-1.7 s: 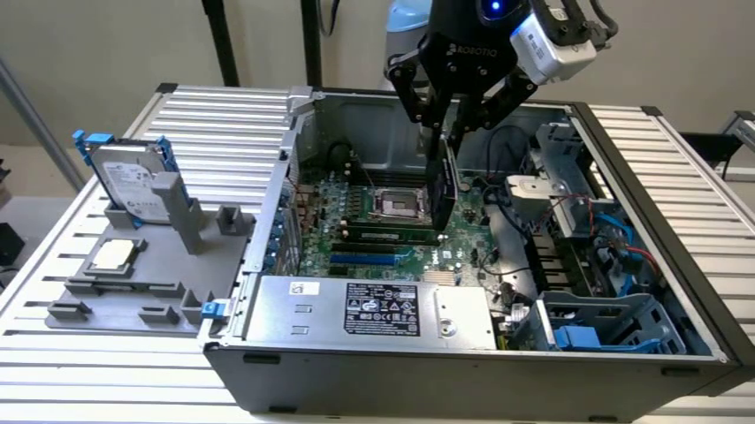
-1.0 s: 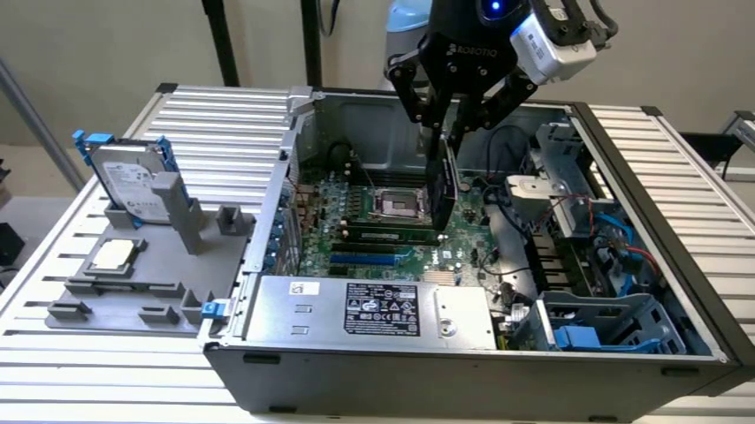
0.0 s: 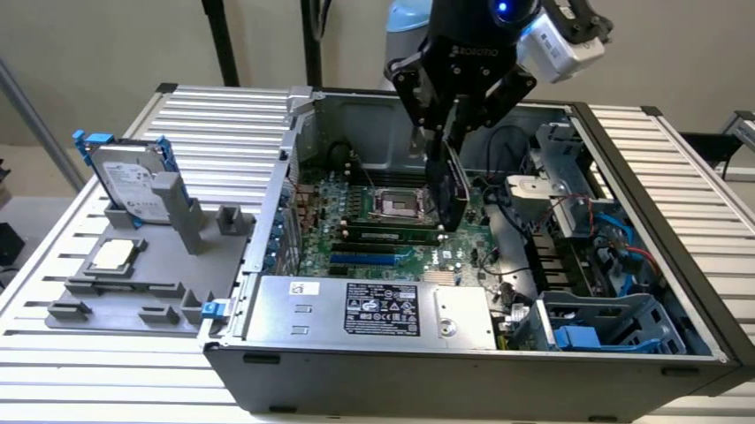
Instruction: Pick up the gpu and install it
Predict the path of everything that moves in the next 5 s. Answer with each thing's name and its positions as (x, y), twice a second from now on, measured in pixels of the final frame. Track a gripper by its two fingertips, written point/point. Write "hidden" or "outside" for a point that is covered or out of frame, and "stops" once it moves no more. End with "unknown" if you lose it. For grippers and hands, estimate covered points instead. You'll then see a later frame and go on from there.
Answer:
gripper: (449, 156)/(434, 156) (450, 156)/(435, 158) (450, 157)/(436, 159) (450, 158)/(437, 161) (451, 158)/(438, 162) (451, 160)/(439, 164) (451, 162)/(440, 167) (450, 164)/(441, 170) stops

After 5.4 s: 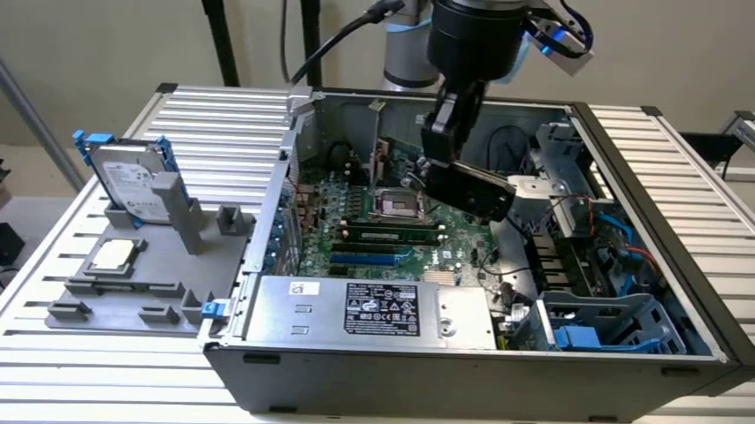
black graphics card: (445, 180) (443, 183) (441, 186) (439, 189) (429, 193) (417, 197) (405, 202) (396, 207) (389, 212) (383, 217) (378, 220)
gripper: (446, 169)/(441, 177) (445, 172)/(441, 181) (444, 175)/(441, 185) (442, 179)/(441, 188) (432, 183)/(431, 192) (418, 188)/(417, 198) (407, 193)/(406, 203) (398, 199)/(398, 209) (391, 204)/(391, 214) (385, 209)/(385, 219) (381, 213)/(381, 223)

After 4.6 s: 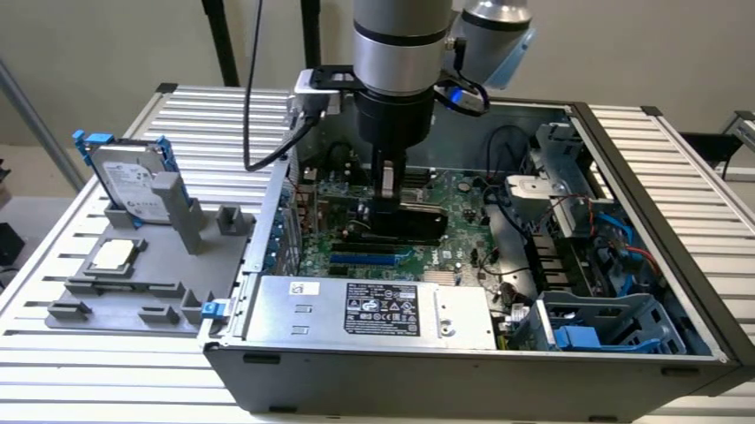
black graphics card: (382, 218) (377, 221) (372, 223) (367, 226) (363, 229) stops
gripper: (384, 210)/(384, 220) (380, 214)/(380, 224) (372, 218)/(372, 228) (366, 220)/(366, 230) (366, 220)/(366, 230) (366, 221)/(366, 231) (365, 223)/(364, 233) stops

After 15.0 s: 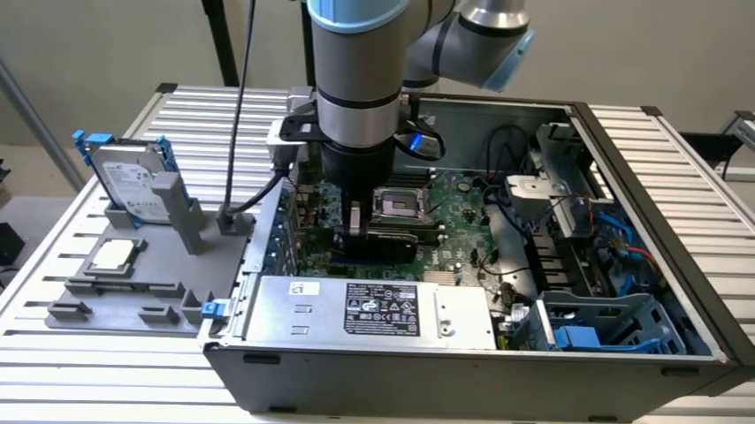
gripper: (358, 238)/(358, 248) (358, 239)/(358, 249) (358, 239)/(358, 249) (358, 239)/(358, 249) (358, 239)/(358, 250) (358, 240)/(358, 250) (358, 240)/(358, 250) (359, 237)/(358, 252) (359, 233)/(358, 248) (359, 222)/(358, 237) (361, 209)/(360, 224)

